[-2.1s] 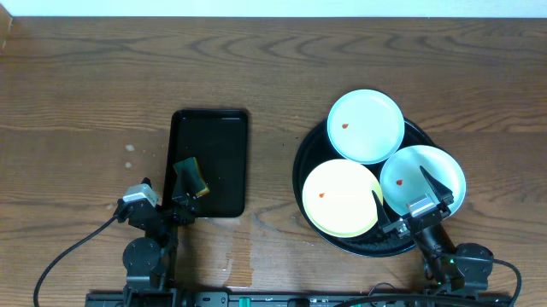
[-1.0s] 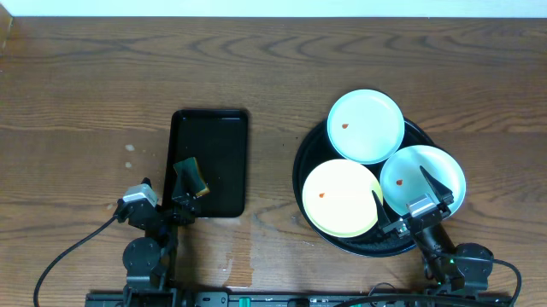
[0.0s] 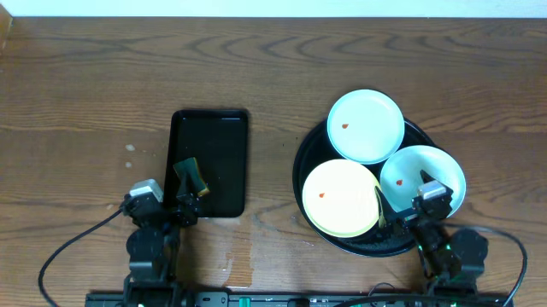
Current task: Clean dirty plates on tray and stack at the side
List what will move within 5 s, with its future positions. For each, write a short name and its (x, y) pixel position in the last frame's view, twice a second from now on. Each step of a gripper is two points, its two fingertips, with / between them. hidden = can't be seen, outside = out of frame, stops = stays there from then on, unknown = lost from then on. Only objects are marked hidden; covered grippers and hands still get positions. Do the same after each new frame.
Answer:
robot's left gripper: (158, 174)/(193, 169) (158, 167)/(193, 158) (161, 164)/(197, 154) (167, 164)/(202, 153) (181, 181)/(212, 169) (189, 176)/(215, 166) (188, 168)/(209, 161) (189, 170)/(208, 163) (198, 168)/(200, 167) stops
robot's right gripper: (378, 187)/(420, 173) (381, 178)/(422, 168) (375, 176)/(412, 167) (365, 181)/(399, 173) (355, 191)/(393, 185) (351, 182)/(387, 176) stops

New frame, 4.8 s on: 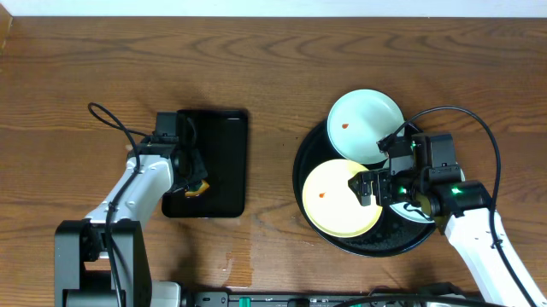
yellow and green sponge: (192, 178) (192, 173) (192, 168) (195, 167) (195, 167) (195, 167) (195, 167) (196, 167) (197, 167) (198, 153) (195, 133)
robot's left gripper: (197, 165)/(199, 164) (199, 164)/(200, 164) (196, 153)/(198, 153) (200, 153)/(202, 153) (200, 155)/(202, 154) (201, 155)/(203, 154) (201, 155)/(203, 154) (201, 155)/(203, 154) (203, 155)/(205, 154) (204, 142)/(205, 142) (199, 118)/(201, 117)
robot's right gripper: (350, 183)/(386, 177) (357, 179)/(395, 173) (361, 176)/(394, 171) (357, 174)/(382, 170) (349, 179)/(370, 175) (347, 173)/(370, 168) (358, 170)/(384, 165) (358, 181)/(376, 177) (365, 184)/(375, 183) stops

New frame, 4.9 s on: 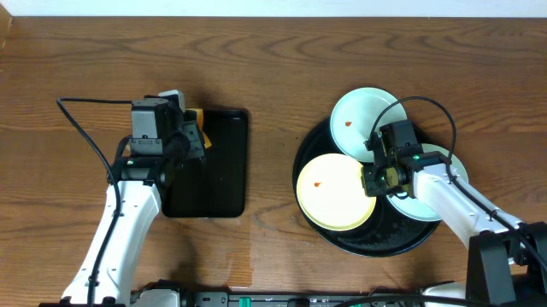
yellow and green sponge: (195, 130) (196, 146) (201, 157) (209, 156) (215, 155) (217, 154) (217, 152) (217, 148) (245, 140) (296, 156) (321, 172)
robot's left gripper: (199, 118)/(201, 117) (199, 132)/(201, 132) (206, 144)/(208, 144) (212, 144)/(213, 144) (220, 143)/(222, 142) (221, 142)/(222, 142) (221, 142)/(222, 141) (221, 136)/(222, 135) (243, 126)/(245, 126) (312, 153)/(314, 153) (339, 168)/(341, 168)

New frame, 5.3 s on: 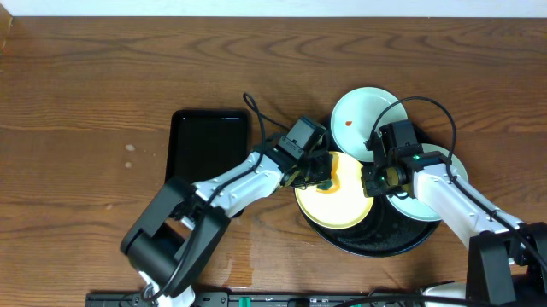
yellow and green sponge: (324, 173) (320, 169) (315, 159) (262, 140) (225, 147) (217, 164) (212, 159) (206, 162) (205, 166) (205, 169) (204, 172)
yellow plate: (334, 190) (334, 190) (333, 189) (333, 189) (333, 189) (333, 189) (333, 189) (333, 189) (333, 186) (333, 183) (337, 176)
robot's left gripper: (341, 169)/(342, 169) (331, 173)/(333, 173) (328, 156)/(330, 156) (273, 130)/(275, 130) (230, 137)/(232, 136) (223, 153)/(225, 152) (217, 145)/(218, 144) (211, 150)/(213, 149) (202, 164)/(222, 160) (199, 157)/(220, 152) (199, 157)/(220, 152)
robot's right gripper: (371, 184)/(371, 184) (371, 183)/(371, 183) (371, 184)/(371, 184) (371, 184)/(371, 184) (371, 184)/(371, 184) (371, 184)/(371, 184) (371, 184)/(371, 184) (371, 184)/(371, 184) (369, 185)/(373, 184) (369, 185)/(369, 185) (375, 165)/(375, 165)

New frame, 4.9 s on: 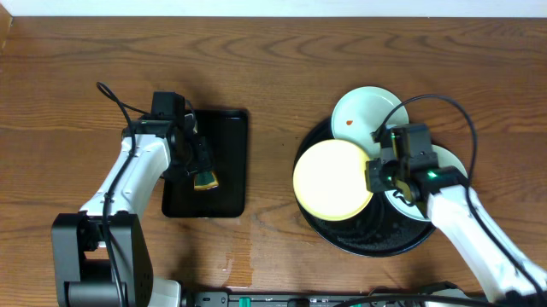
yellow plate: (333, 180) (361, 153) (379, 129) (382, 134) (361, 151) (362, 168) (362, 182) (359, 186) (355, 191) (351, 196) (347, 198)
robot's right gripper: (371, 170)/(371, 170) (401, 143)/(401, 143) (417, 116)/(417, 116) (400, 103)/(400, 103) (395, 115)/(397, 114) (365, 140)/(409, 126) (371, 146)/(412, 137) (370, 166)/(401, 160) (371, 173)/(389, 170) (374, 184)/(387, 182) (381, 189)/(381, 189)

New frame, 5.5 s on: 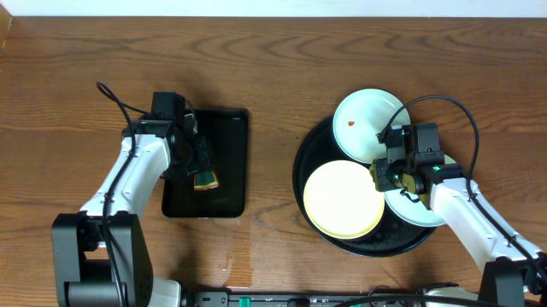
yellow plate: (344, 200) (342, 197) (335, 185) (338, 164) (350, 141) (351, 134) (403, 121) (483, 135) (499, 150) (496, 151) (493, 151)
robot's right gripper: (372, 171)/(385, 169) (367, 181)/(377, 180) (366, 181)/(366, 181) (380, 150)/(380, 150) (389, 125)/(389, 125) (384, 117)/(384, 117) (445, 118)/(445, 118) (517, 169)/(517, 169) (520, 177)/(521, 180) (475, 182)/(488, 205) (461, 194)/(478, 215)

